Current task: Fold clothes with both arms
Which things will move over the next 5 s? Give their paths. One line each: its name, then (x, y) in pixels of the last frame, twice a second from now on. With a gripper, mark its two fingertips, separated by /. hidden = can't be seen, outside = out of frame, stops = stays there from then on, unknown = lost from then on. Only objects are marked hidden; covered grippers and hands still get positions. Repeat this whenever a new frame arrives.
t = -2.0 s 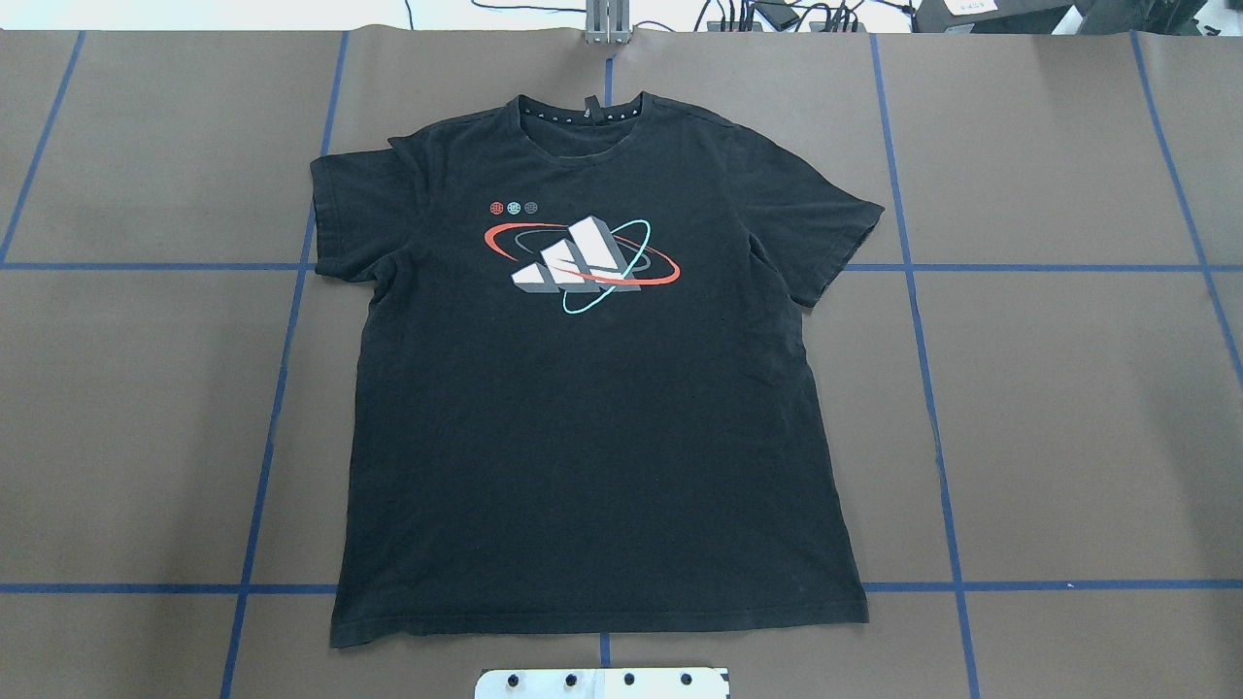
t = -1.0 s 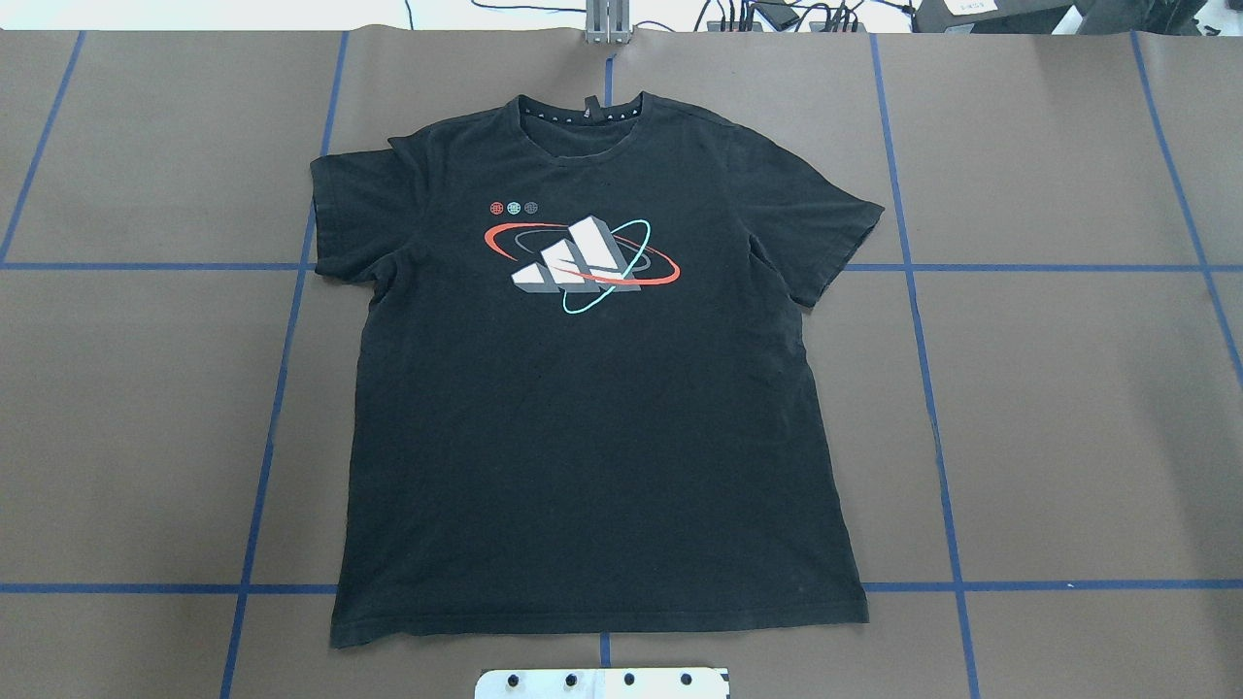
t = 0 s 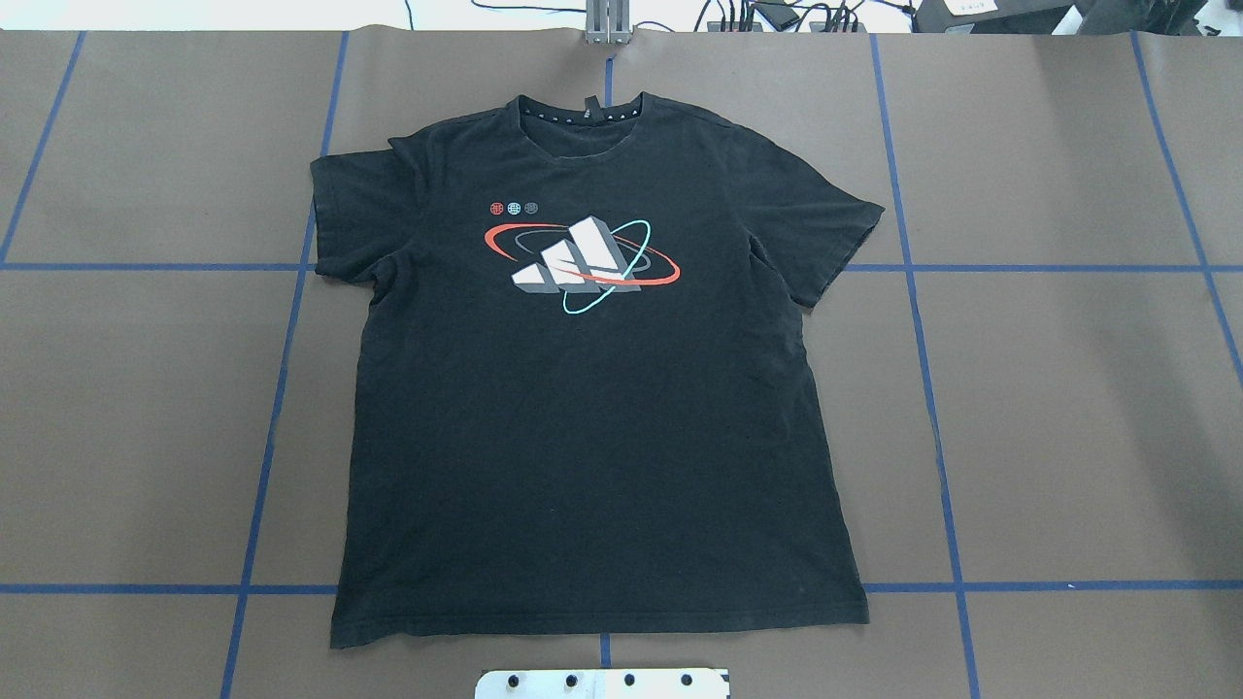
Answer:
robot's left gripper: outside (36, 75)/(86, 116) (113, 85)/(167, 119) (135, 96)/(187, 130) stops
robot's right gripper: outside (1127, 174)/(1192, 163) (924, 166)/(987, 167) (863, 193)/(918, 196) (847, 210)/(885, 211) (854, 211)/(874, 212) (865, 209)/(868, 209) (855, 189)/(856, 189) (771, 151)/(772, 151) (680, 146)/(681, 146) (664, 156)/(666, 157)

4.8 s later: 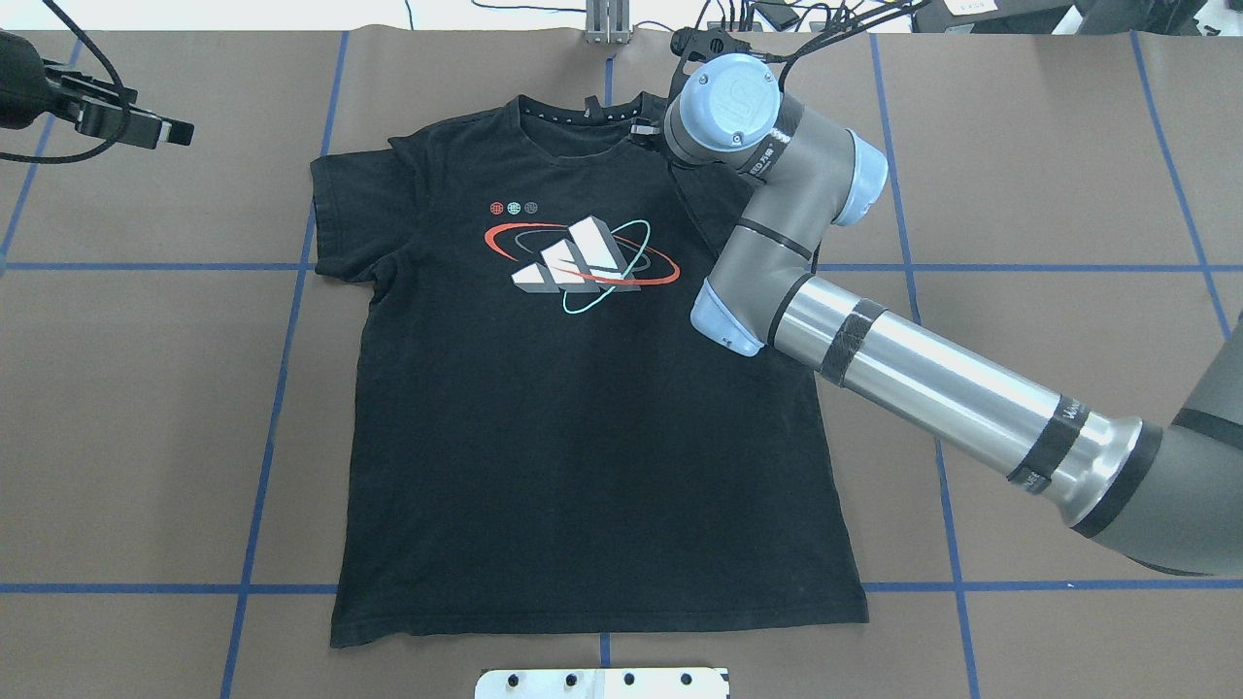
robot's left gripper: (137, 100)/(190, 133) (140, 99)/(192, 132) (177, 73)/(234, 98) (254, 75)/(316, 93) (263, 92)/(326, 108) (282, 127)/(338, 140) (292, 138)/(340, 149) (298, 145)/(336, 149) (297, 152)/(335, 153) (307, 156)/(337, 157) (320, 157)/(327, 158)
robot's right gripper: (667, 151)/(668, 151) (647, 154)/(669, 159) (644, 129)/(710, 140) (769, 122)/(838, 124) (939, 149)/(1008, 142) (963, 154)/(1031, 146) stops

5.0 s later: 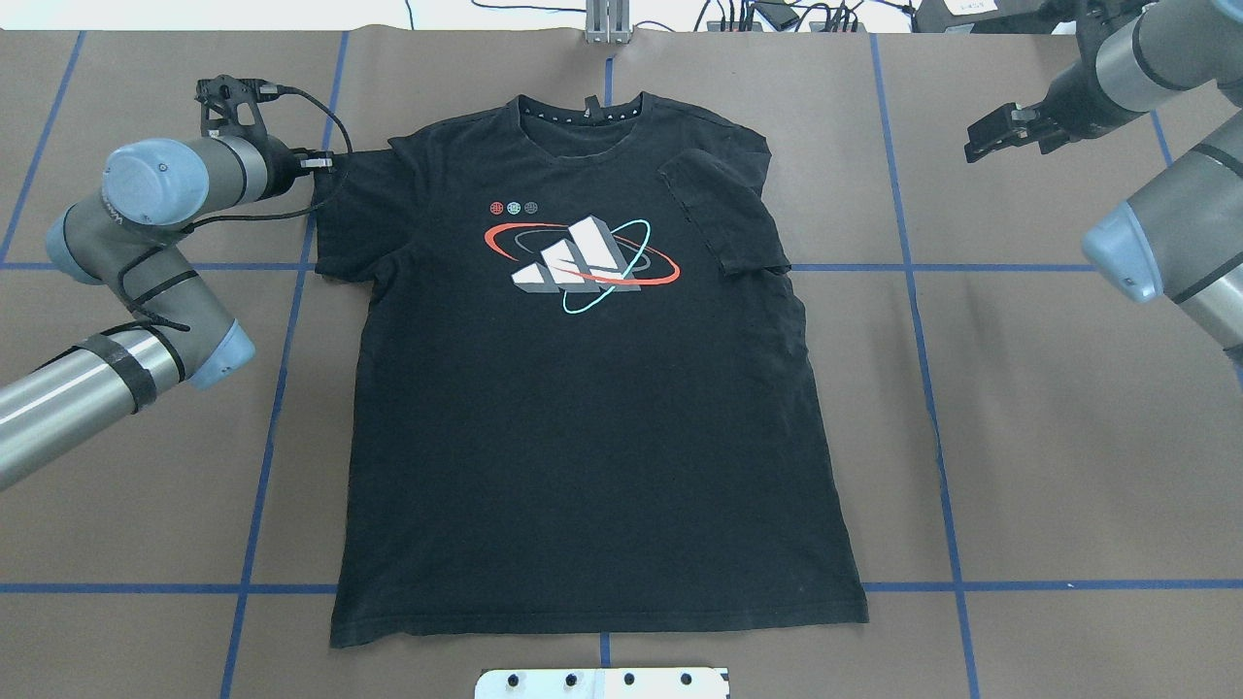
robot's left gripper: (320, 158)/(327, 158) (323, 156)/(323, 156) (339, 146)/(339, 146) (373, 130)/(373, 130) (456, 151)/(456, 151) (510, 168)/(510, 168) (505, 162)/(518, 159) (439, 148)/(500, 146) (369, 192)/(429, 196) (271, 290)/(329, 293) (290, 423)/(350, 420)
robot's right gripper: (968, 156)/(1036, 148) (966, 156)/(1034, 148) (966, 156)/(1034, 147) (965, 155)/(1033, 147) (966, 155)/(1034, 148) (966, 156)/(1034, 148) (965, 155)/(1033, 148) (959, 147)/(1029, 143) (942, 195)/(1014, 199) (930, 320)/(1007, 327) (876, 431)/(956, 440)

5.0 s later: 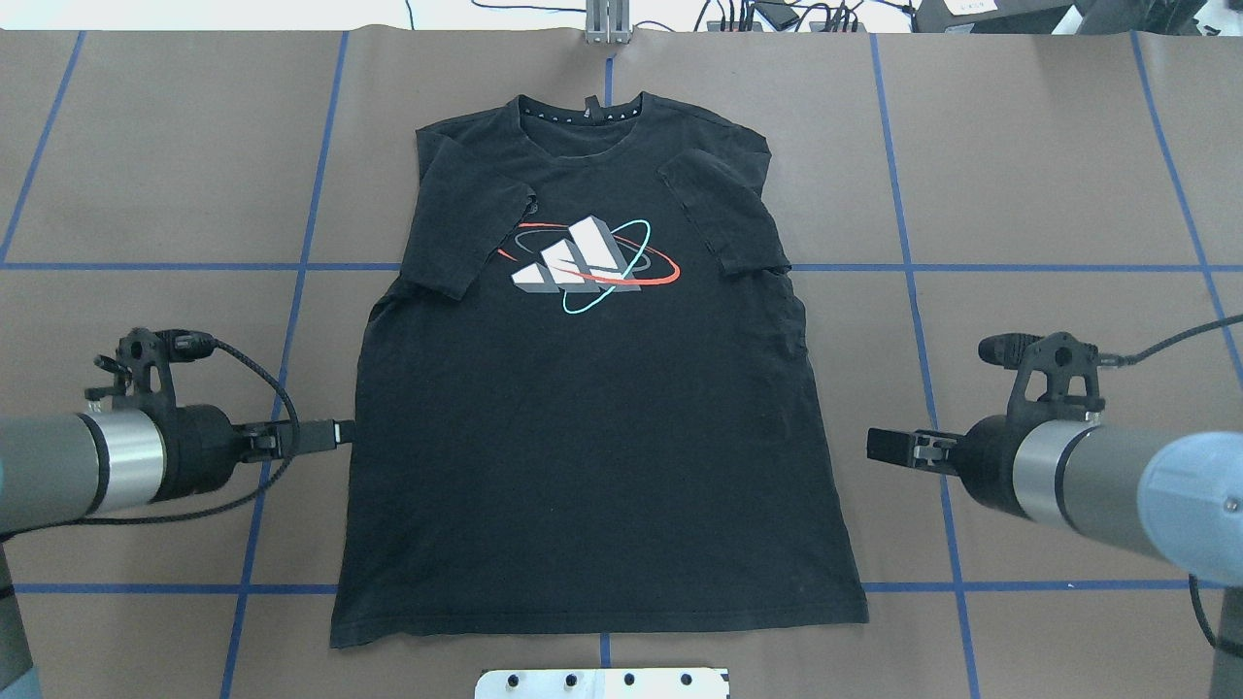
robot's left gripper: (294, 433)/(354, 430) (312, 520)/(374, 514) (309, 585)/(372, 580) (321, 621)/(378, 615) (332, 625)/(373, 621) (334, 629)/(372, 625) (349, 629)/(361, 628) (354, 625)/(355, 625) stops
robot's right gripper: (872, 439)/(952, 447) (842, 505)/(921, 514) (836, 514)/(915, 523) (835, 514)/(913, 523) (832, 516)/(911, 525) (832, 517)/(911, 525) (832, 516)/(911, 525) (837, 519)/(916, 527) (836, 553)/(913, 562) (828, 603)/(900, 606) (836, 616)/(898, 617)

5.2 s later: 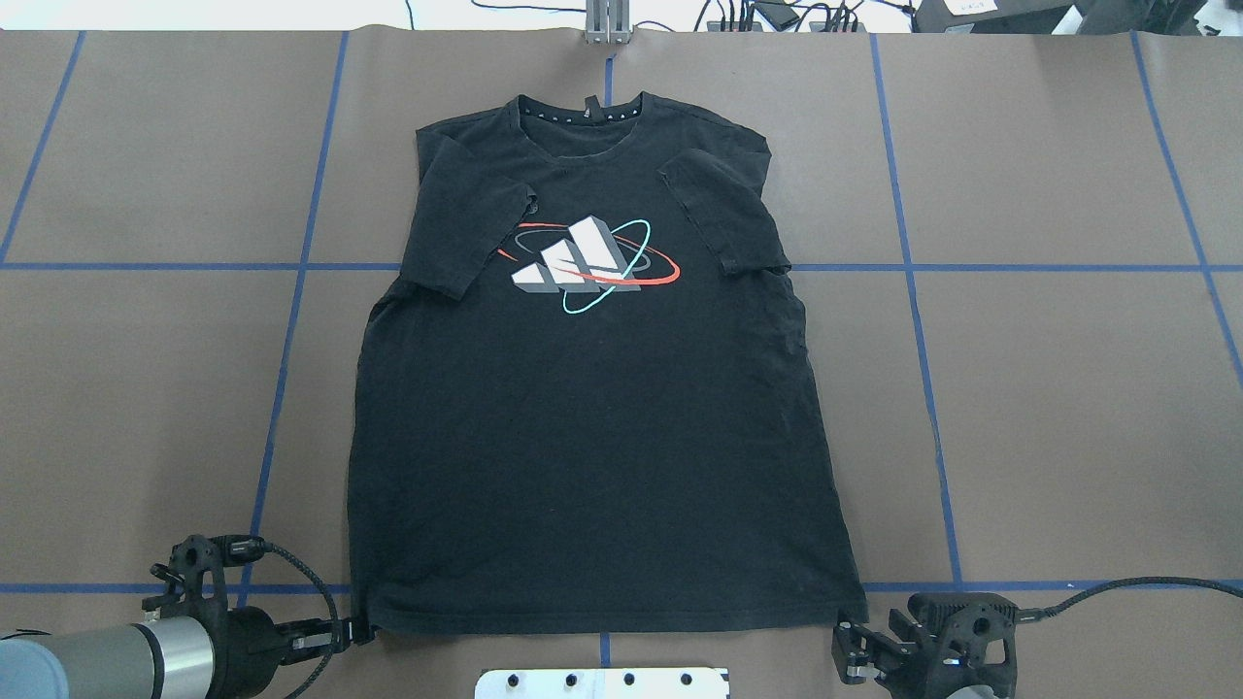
black printed t-shirt: (592, 388) (592, 388) (592, 388) (592, 388) (592, 388) (592, 388) (592, 388) (592, 388) (592, 391) (590, 427) (586, 487)
robot's left gripper: (365, 625)/(365, 625) (364, 625)/(364, 625) (363, 625)/(364, 625) (362, 625)/(363, 625) (362, 625)/(363, 625) (363, 625)/(363, 625) (362, 625)/(363, 625) (363, 625)/(364, 625) (360, 631)/(360, 631) (310, 595)/(311, 595) (243, 667)/(244, 667)
robot's right gripper: (837, 617)/(894, 618) (844, 618)/(885, 618) (829, 609)/(868, 609) (831, 593)/(866, 594) (836, 592)/(871, 593) (836, 598)/(867, 598) (838, 605)/(860, 605) (844, 607)/(847, 607) (847, 606)/(849, 606) (857, 613)/(860, 613) outside

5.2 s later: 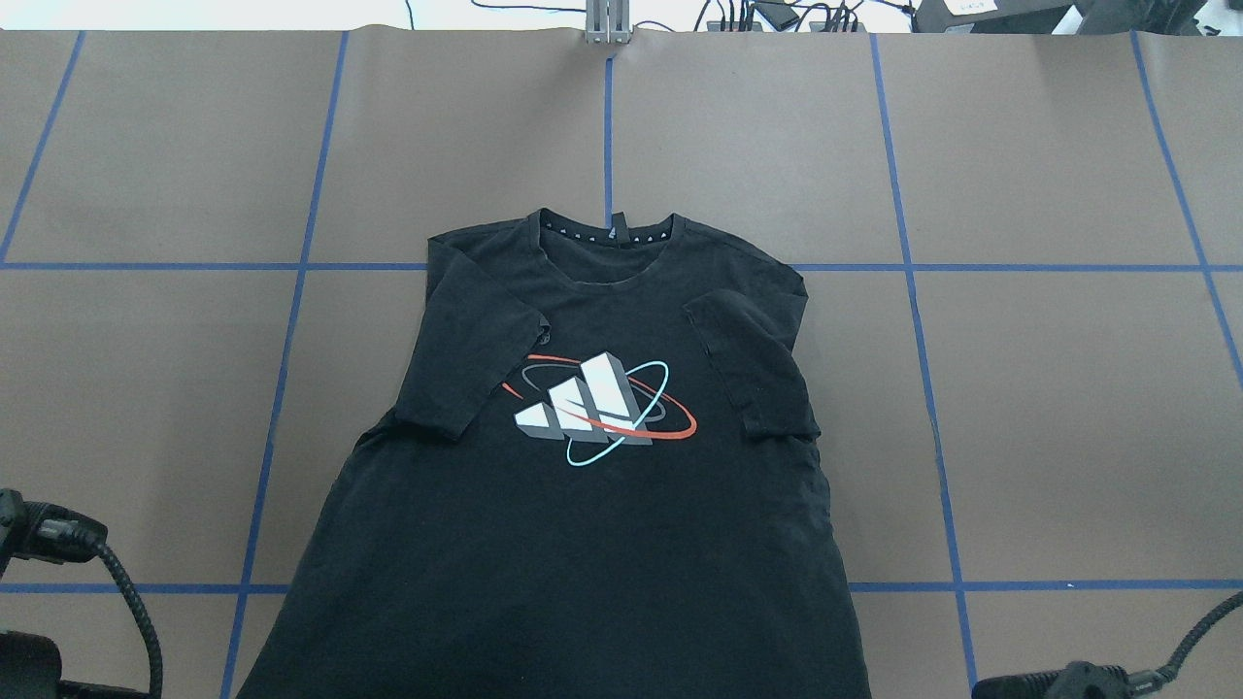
black printed t-shirt: (585, 509) (587, 478) (590, 448) (592, 417) (599, 401) (604, 385) (603, 376) (602, 373) (600, 369) stops
robot's left gripper: outside (235, 660)/(236, 661) (344, 433)/(345, 433) (378, 310)/(379, 310) (390, 260)/(390, 260) (409, 218)/(409, 218) (417, 211)/(418, 211) (410, 220)/(411, 220) (412, 215)/(412, 215) (414, 206)/(414, 206) (405, 191)/(406, 191)
robot's right gripper: outside outside (867, 570)/(869, 571) (845, 434)/(847, 435) (838, 334)/(841, 335) (822, 254)/(825, 255) (812, 214)/(814, 215) (810, 217)/(812, 217) (816, 217)/(818, 217) (825, 229)/(827, 230) (831, 232)/(834, 233)

